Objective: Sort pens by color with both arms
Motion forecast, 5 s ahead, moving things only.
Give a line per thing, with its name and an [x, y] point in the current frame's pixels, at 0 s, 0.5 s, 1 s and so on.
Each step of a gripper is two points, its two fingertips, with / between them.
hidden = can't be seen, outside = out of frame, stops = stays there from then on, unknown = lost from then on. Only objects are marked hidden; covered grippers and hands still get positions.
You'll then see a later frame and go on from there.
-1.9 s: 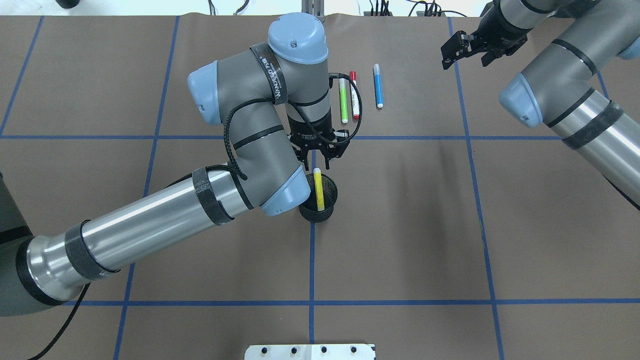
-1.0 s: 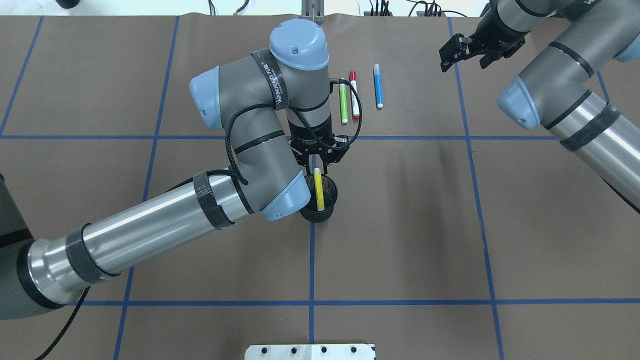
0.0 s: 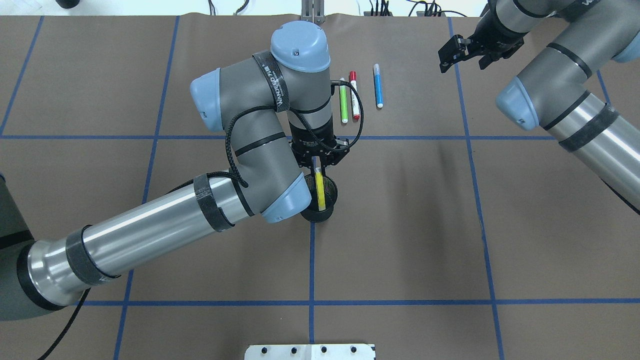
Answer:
yellow marker pen: [320, 188] [322, 185] [320, 160] [313, 123] [308, 82] [310, 51] hidden hidden hidden hidden [332, 92]
robot's left gripper: [315, 173]/[323, 173] [316, 166]/[325, 166] [310, 138]/[319, 137] [301, 102]/[311, 101] [293, 65]/[302, 63] [295, 41]/[302, 40] [303, 45]/[310, 43] [300, 49]/[307, 47] [308, 59]/[315, 57] [312, 66]/[320, 65] [312, 67]/[322, 66]

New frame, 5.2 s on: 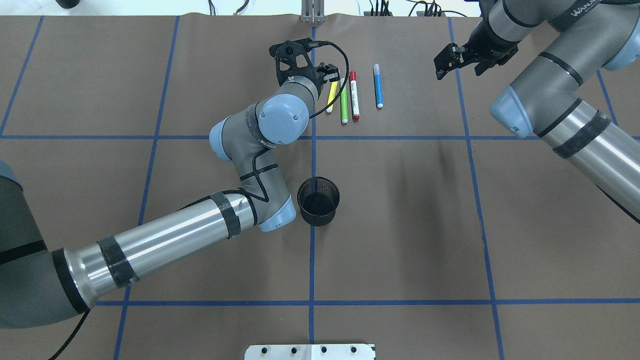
robot's left gripper: [312, 67]/[323, 65] [302, 71]/[332, 67] [283, 75]/[320, 76] [209, 64]/[249, 72] [75, 52]/[115, 69] outside outside outside outside outside outside
robot's right gripper: [439, 76]/[474, 72] [438, 76]/[473, 72] [438, 74]/[474, 70] [455, 79]/[490, 74] [523, 87]/[557, 77] [625, 95]/outside outside outside outside outside outside

